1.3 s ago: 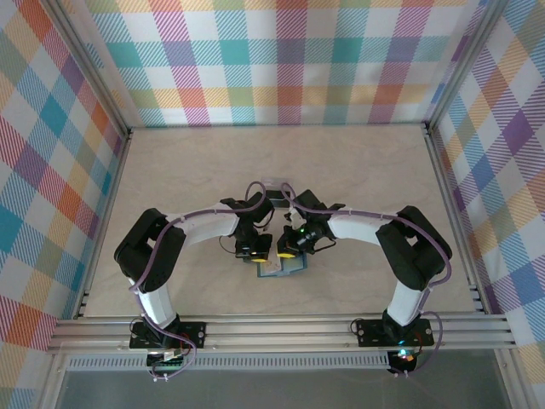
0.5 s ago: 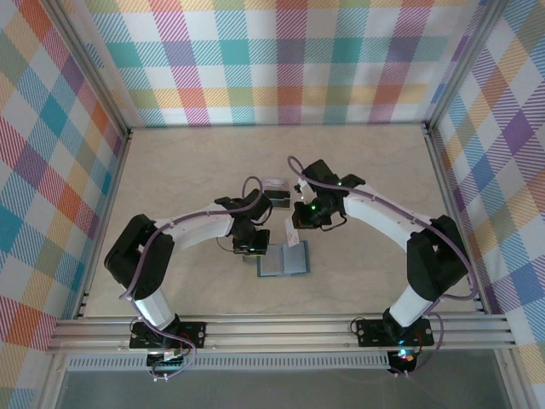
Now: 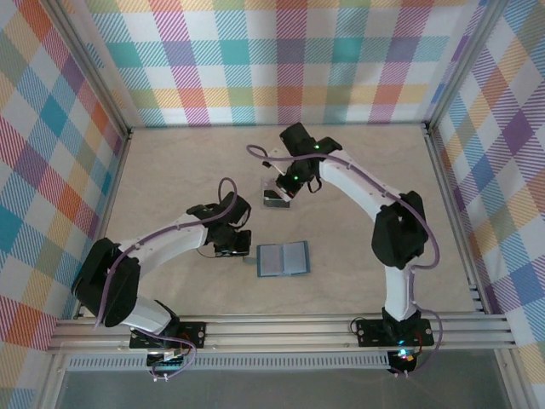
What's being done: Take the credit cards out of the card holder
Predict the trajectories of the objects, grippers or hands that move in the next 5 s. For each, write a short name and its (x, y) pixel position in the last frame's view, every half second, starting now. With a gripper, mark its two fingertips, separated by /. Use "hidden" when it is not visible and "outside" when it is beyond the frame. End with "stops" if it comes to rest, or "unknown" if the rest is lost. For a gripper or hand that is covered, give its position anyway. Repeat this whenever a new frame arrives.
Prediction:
robot's left gripper: (243, 252)/(244, 252) (238, 251)/(239, 251) (238, 251)/(239, 251) (237, 252)/(238, 252) (250, 251)/(250, 251) (253, 256)/(253, 256) stops
robot's right gripper: (282, 187)/(282, 187) (279, 178)/(279, 178) (280, 179)/(280, 178) (280, 176)/(281, 168) (280, 174)/(285, 168) (277, 226)/(280, 227) (264, 243)/(267, 244) (261, 257)/(266, 258) (263, 258)/(275, 259) (271, 259)/(291, 257) (284, 259)/(306, 255)

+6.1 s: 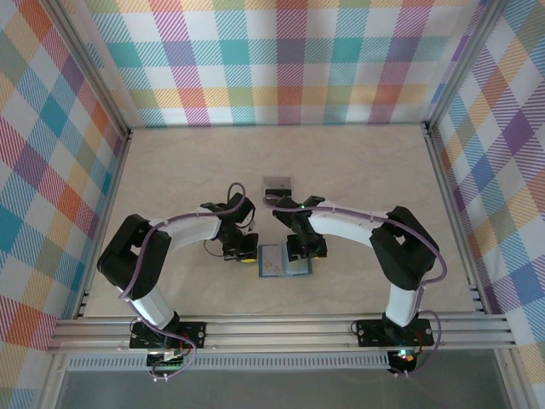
pink patterned credit card: (272, 260) (272, 260) (272, 260) (272, 260) (272, 260) (278, 260) (279, 260) (278, 260) (277, 260) (284, 258) (296, 255)
robot's left gripper: (253, 259)/(254, 259) (260, 256)/(260, 256) (263, 257)/(263, 257) (264, 258)/(264, 258) (264, 258)/(264, 258) (263, 258)/(263, 258) (266, 261)/(266, 261) (266, 262)/(266, 262) (264, 261)/(264, 261) stops
robot's right gripper: (297, 258)/(315, 256) (296, 254)/(313, 252) (285, 245)/(295, 245) (277, 256)/(281, 257) (275, 257)/(280, 259) (281, 257)/(287, 258) (282, 256)/(289, 257) (281, 257)/(287, 259) (277, 256)/(279, 257) (290, 254)/(290, 254) (303, 250)/(303, 250)

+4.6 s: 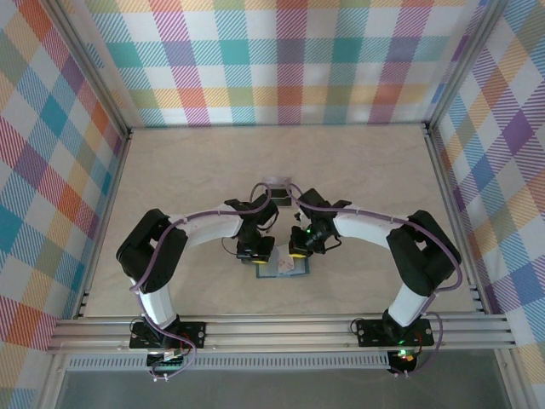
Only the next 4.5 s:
pink patterned credit card: (285, 258) (299, 255) (301, 237) (290, 202) (280, 180) (277, 181) stops
robot's left gripper: (262, 261)/(262, 261) (259, 260)/(260, 260) (259, 253)/(261, 253) (240, 249)/(243, 249) (229, 253)/(234, 252) (228, 253)/(232, 252) (228, 253)/(233, 252) (215, 240)/(239, 237) (174, 215)/(204, 209) (154, 216)/(182, 206)
robot's right gripper: (292, 253)/(292, 254) (304, 248)/(305, 249) (302, 227)/(303, 227) (293, 203)/(293, 202) (283, 176)/(283, 175) (280, 176)/(280, 176) (279, 180)/(279, 172) (283, 182)/(292, 160) (339, 201)/(365, 188) (357, 197)/(385, 196)

